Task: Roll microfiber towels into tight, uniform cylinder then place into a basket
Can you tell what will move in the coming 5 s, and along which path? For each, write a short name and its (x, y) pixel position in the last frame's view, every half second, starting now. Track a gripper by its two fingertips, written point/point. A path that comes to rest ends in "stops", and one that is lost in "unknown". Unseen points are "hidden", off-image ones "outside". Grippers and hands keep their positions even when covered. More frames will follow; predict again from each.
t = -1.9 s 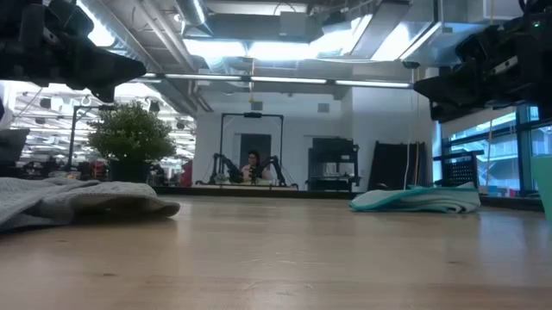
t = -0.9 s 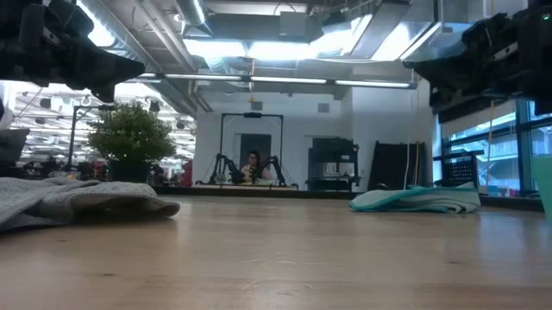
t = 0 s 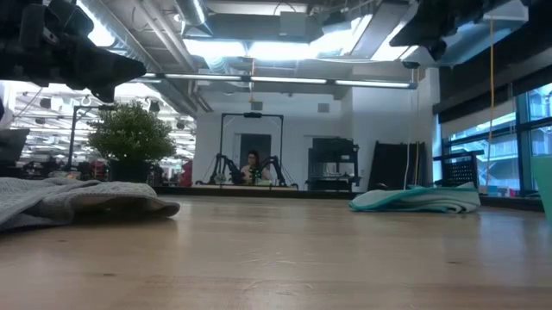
robot's left gripper: (147, 72)/(144, 69) (147, 71)/(146, 71) (150, 53)/(150, 53) (147, 10)/(147, 7) (187, 6)/(188, 3) (203, 14)/(203, 12) stops
robot's right gripper: (389, 46)/(389, 46) (386, 82)/(386, 82) (384, 77)/(384, 78) (384, 77)/(384, 77) (383, 76)/(383, 76) (378, 111)/(383, 116) (382, 157)/(389, 161) (391, 156)/(398, 159) (407, 177)/(414, 178) (410, 188)/(416, 188) (415, 189)/(418, 190)

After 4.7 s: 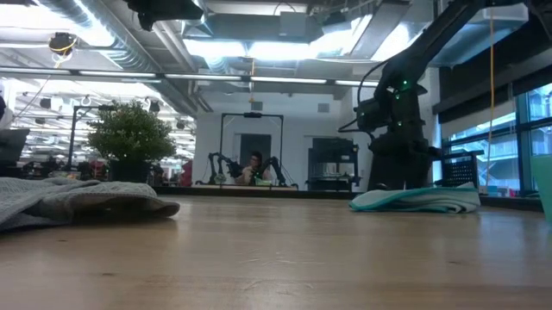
white microfiber towel with teal trim: (417, 200) (408, 197) (399, 194) (371, 194) (340, 195) (321, 196) stops
robot's left gripper: (203, 16)/(203, 15) (203, 16)/(203, 16) (203, 17)/(204, 15) (203, 17)/(204, 15) (203, 17)/(203, 15) (201, 23)/(201, 21) (204, 13)/(205, 11) (206, 5)/(207, 3) (219, 87)/(221, 85) (220, 132)/(222, 130) (232, 166)/(239, 164)
robot's right gripper: (413, 189)/(419, 190) (416, 189)/(417, 189) (385, 164)/(385, 164) (310, 115)/(310, 115) (282, 136)/(282, 136) (278, 135)/(279, 138) (290, 115)/(289, 121) (297, 53)/(295, 60) (322, 16)/(318, 26) outside outside

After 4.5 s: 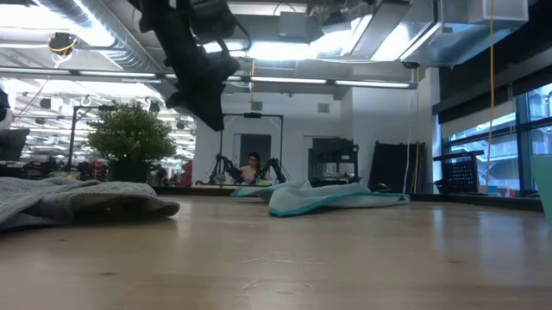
white microfiber towel with teal trim: (321, 196) (321, 196) (321, 196) (321, 196) (321, 196) (314, 196) (294, 197) (281, 199) (281, 199) (280, 199) (276, 197)
robot's left gripper: (220, 132)/(222, 130) (232, 166)/(239, 164) (238, 184)/(245, 182) (241, 191)/(248, 188) (243, 199)/(248, 197) (237, 182)/(237, 182) (192, 147)/(192, 147) (179, 144)/(179, 144) stops
robot's right gripper: outside outside outside outside outside outside/(343, 6) (351, 76)/(346, 83) (399, 110)/(382, 120) (393, 160)/(372, 165) (389, 225)/(369, 225) (366, 231)/(352, 228)

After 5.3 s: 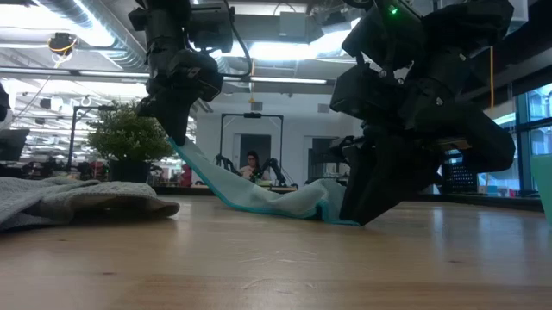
white microfiber towel with teal trim: (273, 196) (270, 195) (269, 166) (267, 137) (266, 108) (276, 115) (286, 122) (297, 129) (303, 156) (308, 172) (304, 174)
robot's left gripper: (180, 144)/(180, 144) (180, 142)/(180, 142) (183, 96)/(183, 96) (197, 42)/(197, 42) (214, 4)/(214, 4) (214, 25)/(214, 25) (230, 27)/(230, 27) (228, 36)/(228, 35) (206, 63)/(206, 63) (187, 106)/(187, 106) (185, 120)/(185, 120)
robot's right gripper: (367, 235)/(355, 231) (359, 226)/(358, 226) (358, 114)/(358, 114) (361, 49)/(361, 49) (365, 10)/(365, 10) (360, 22)/(360, 22) (356, 33)/(356, 33) (380, 42)/(380, 42) (399, 73)/(399, 73) (426, 105)/(426, 105) (407, 123)/(407, 123)

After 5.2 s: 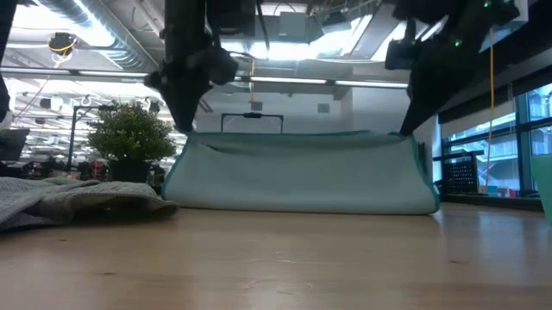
white microfiber towel with teal trim: (301, 175) (300, 179) (299, 183) (299, 187) (299, 194) (299, 201) stops
robot's left gripper: (185, 134)/(185, 134) (195, 154)/(195, 154) (205, 154)/(205, 154) (212, 168)/(212, 168) (210, 169)/(211, 169) (212, 167)/(218, 169) (229, 170)/(232, 168) (230, 171)/(233, 169) (230, 171)/(233, 169) (241, 174)/(244, 171) (213, 183)/(219, 180)
robot's right gripper: (402, 135)/(402, 135) (387, 139)/(387, 139) (382, 150)/(382, 150) (384, 165)/(384, 165) (380, 165)/(381, 165) (373, 161)/(374, 159) (362, 154)/(359, 159) (362, 190)/(361, 193) (353, 186)/(355, 186) (350, 166)/(353, 166) (344, 134)/(344, 144)

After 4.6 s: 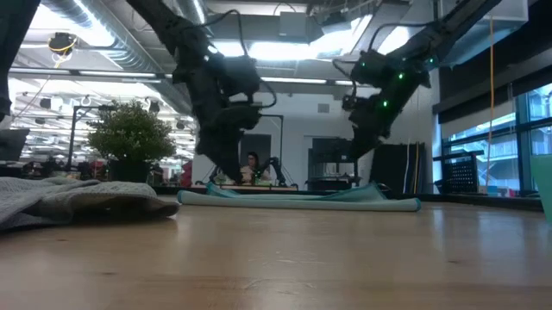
white microfiber towel with teal trim: (299, 200) (299, 200) (299, 200) (299, 200) (297, 199) (293, 198) (287, 197) (289, 198) stops
robot's left gripper: (233, 179)/(236, 176) (207, 184)/(213, 182) (206, 184)/(212, 183) (205, 191)/(211, 190) (222, 188)/(228, 186) (220, 185)/(227, 184) (217, 184)/(224, 184) (223, 162)/(229, 162) (228, 186)/(233, 185) (216, 200)/(221, 200) (222, 201)/(225, 200)
robot's right gripper: (348, 158)/(351, 159) (348, 134)/(346, 144) (354, 180)/(352, 189) (358, 194)/(355, 202) (357, 194)/(355, 202) (353, 193)/(350, 200) (338, 196)/(340, 199) (348, 196)/(348, 201) (354, 198)/(354, 203) (351, 201)/(352, 205) (340, 196)/(342, 198)

